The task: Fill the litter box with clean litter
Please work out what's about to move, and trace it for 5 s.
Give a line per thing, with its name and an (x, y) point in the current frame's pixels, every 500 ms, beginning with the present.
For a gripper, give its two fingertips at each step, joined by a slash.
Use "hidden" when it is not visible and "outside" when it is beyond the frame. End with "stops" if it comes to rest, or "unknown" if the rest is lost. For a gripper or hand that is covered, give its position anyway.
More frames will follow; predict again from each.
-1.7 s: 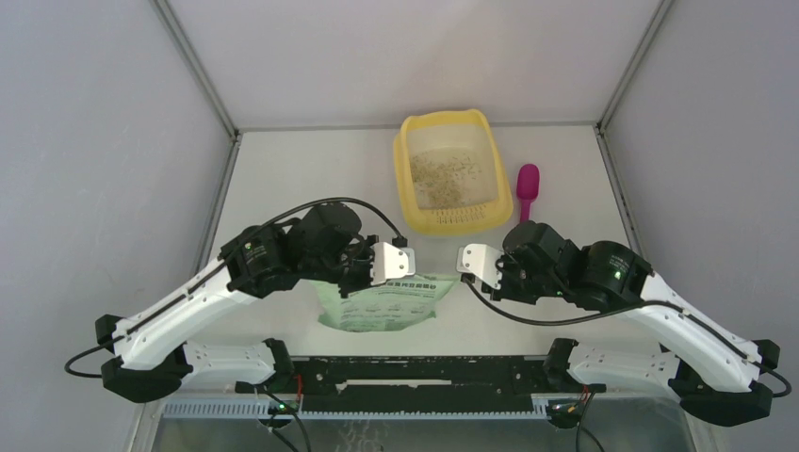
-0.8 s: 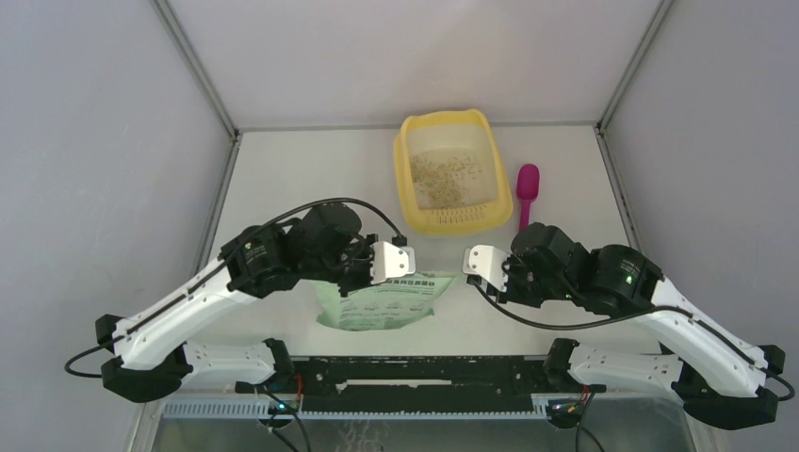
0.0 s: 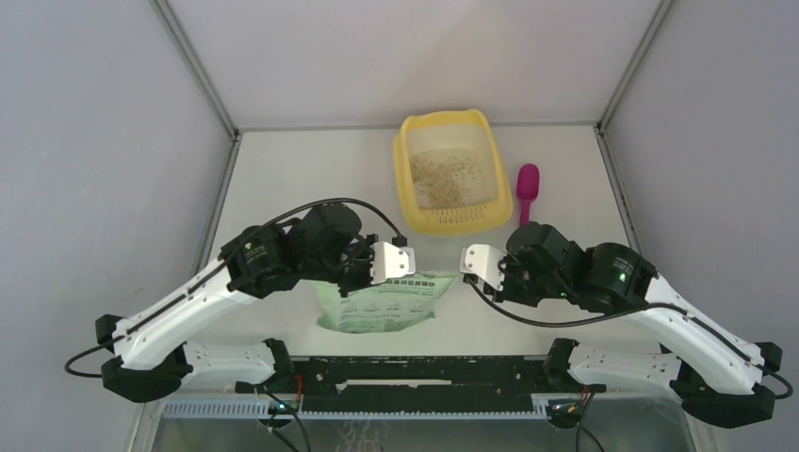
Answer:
green litter bag: (381, 302) (381, 302) (380, 303) (381, 307) (381, 311) (381, 313) (381, 313) (381, 310) (384, 294) (394, 289) (400, 277)
robot's left gripper: (383, 275)/(383, 276) (383, 275)/(383, 277) (383, 277)/(383, 278) (384, 288)/(384, 289) (379, 291)/(379, 292) (377, 291)/(377, 292) (377, 291)/(377, 292) (379, 285)/(380, 286) (385, 270)/(385, 271) (403, 267)/(404, 268) (409, 255)/(410, 255)
robot's right gripper: (500, 289)/(501, 282) (496, 286)/(497, 279) (493, 289)/(493, 282) (491, 294)/(491, 287) (492, 298)/(492, 291) (489, 302)/(489, 295) (485, 300)/(485, 293) (486, 285)/(488, 278) (481, 263)/(486, 261) stops

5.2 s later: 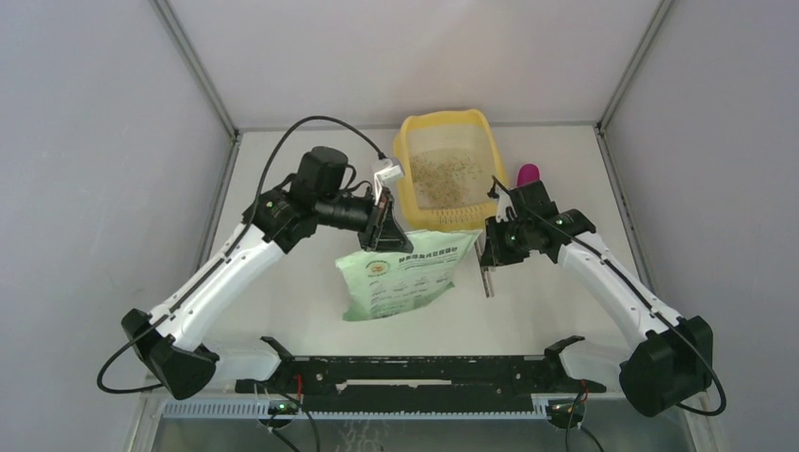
green litter bag: (402, 272) (416, 295) (430, 319) (432, 322) (432, 322) (431, 322) (427, 322) (425, 323) (431, 328) (434, 334) (433, 337)
long beige bag clip: (484, 267) (486, 267) (487, 267) (489, 279) (490, 288) stops
robot's left gripper: (412, 246)/(413, 247) (438, 223)/(437, 224) (430, 223)/(428, 224) (388, 229)/(407, 239) (362, 251)/(377, 256) (358, 299)/(370, 287) (349, 321)/(355, 297) (345, 331)/(354, 304) (361, 346)/(378, 322) (386, 349)/(401, 324) (344, 355)/(358, 329)
robot's right gripper: (484, 263)/(488, 262) (489, 257)/(493, 256) (489, 260)/(493, 260) (483, 273)/(515, 277) (482, 279)/(513, 285) (471, 305)/(493, 332) (442, 314)/(458, 342) (448, 321)/(463, 355) (456, 322)/(469, 356) (462, 323)/(473, 358) (462, 325)/(474, 359)

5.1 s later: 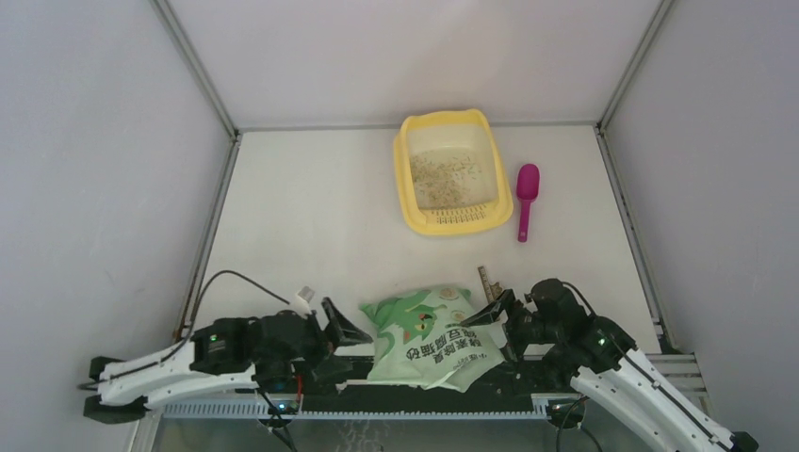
green litter bag: (433, 337) (433, 337) (432, 332) (432, 338) (428, 338) (431, 338) (416, 322) (410, 300) (411, 281) (410, 277) (409, 274)
robot's left gripper: (352, 363)/(371, 339) (387, 368)/(404, 344) (394, 351)/(398, 339) (380, 370)/(397, 347) (378, 388)/(401, 369) (403, 385)/(423, 362) (384, 342)/(384, 342) (324, 298)/(324, 298) (301, 280)/(306, 276) (356, 255)/(390, 255) (374, 249)/(407, 261)
robot's right gripper: (461, 326)/(475, 359) (461, 328)/(474, 359) (464, 333)/(472, 352) (464, 336)/(472, 352) (468, 347)/(468, 347) (470, 346)/(470, 346) (467, 339)/(467, 339) (454, 290)/(454, 290) (454, 267)/(454, 267) (451, 256)/(451, 256) (449, 254)/(449, 254)

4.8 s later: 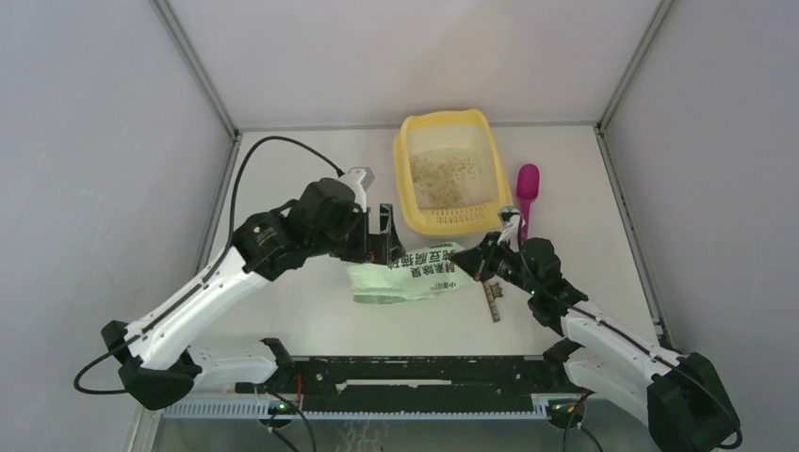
green litter bag: (409, 275) (407, 275) (405, 276) (403, 273) (402, 269) (392, 269) (385, 269) stops
long beige bag clip: (491, 292) (491, 292) (491, 292) (491, 292) (491, 292) (491, 292) (491, 292) (491, 292) (486, 294) (477, 291) (453, 265)
robot's left gripper: (367, 248)/(403, 252) (376, 259)/(407, 277) (368, 254)/(397, 273) (381, 269)/(406, 288) (388, 276)/(388, 276) (364, 272)/(364, 272) (365, 272)/(365, 272) (363, 268)/(363, 268) (363, 264)/(363, 264) (365, 266)/(365, 266) (371, 266)/(371, 266)
robot's right gripper: (451, 255)/(451, 255) (443, 254)/(443, 254) (444, 256)/(444, 256) (442, 247)/(442, 247) (442, 243)/(442, 243) (462, 207)/(472, 202) (500, 256)/(514, 260) (493, 277)/(506, 280) (490, 285)/(498, 286) (484, 285)/(484, 285) (464, 260)/(464, 260)

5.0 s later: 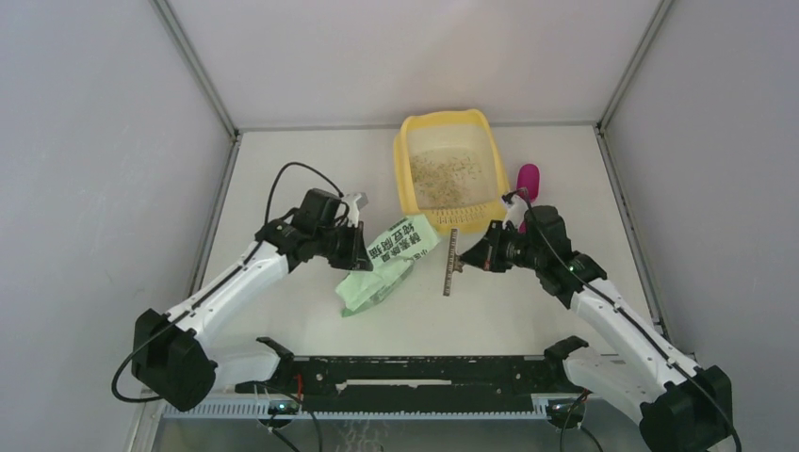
long beige bag clip: (451, 262) (419, 239) (399, 228) (388, 231) (380, 238) (377, 239) (375, 241) (375, 242) (373, 242) stops
robot's left gripper: (372, 267)/(372, 267) (378, 261)/(378, 261) (376, 252)/(377, 252) (377, 249)/(378, 248) (359, 249)/(364, 249) (355, 257)/(363, 256) (364, 262)/(371, 262) (370, 263)/(370, 263) stops
robot's right gripper: (460, 259)/(460, 259) (418, 237)/(418, 237) (408, 216)/(408, 216) (396, 227)/(396, 227) (390, 233)/(390, 233) (387, 236)/(387, 236) (384, 236)/(384, 236) (385, 237)/(385, 237) (383, 235)/(383, 235) (378, 234)/(378, 234) (375, 234)/(375, 234)

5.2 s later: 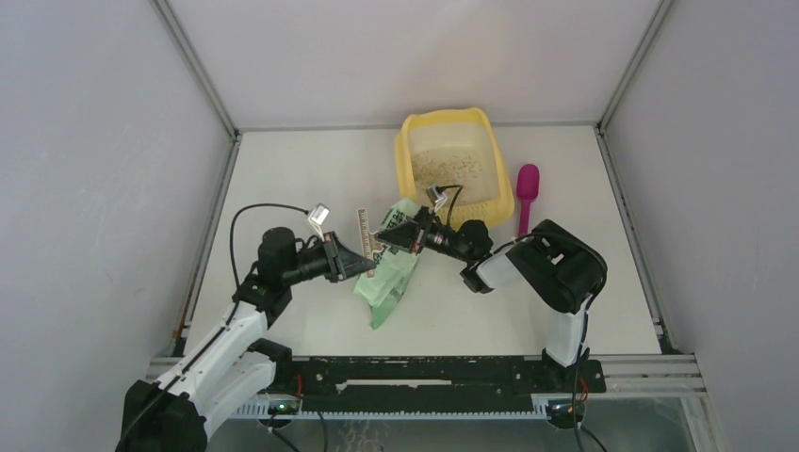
green litter bag: (390, 263) (391, 263) (391, 263) (391, 264) (392, 265) (393, 266) (394, 266) (397, 266) (401, 263) stops
long beige bag clip: (367, 242) (368, 242) (367, 242) (366, 244) (367, 245) (368, 247) (372, 247) (383, 240) (397, 237) (405, 258) (411, 275)
robot's right gripper: (375, 235)/(375, 235) (382, 239)/(384, 242) (380, 241)/(381, 243) (375, 240)/(376, 241) (372, 240)/(372, 241) (371, 242)/(371, 243) (380, 243)/(380, 243) (392, 239)/(392, 239) (404, 231)/(404, 231) (409, 274)/(406, 271) (416, 265)/(414, 263)

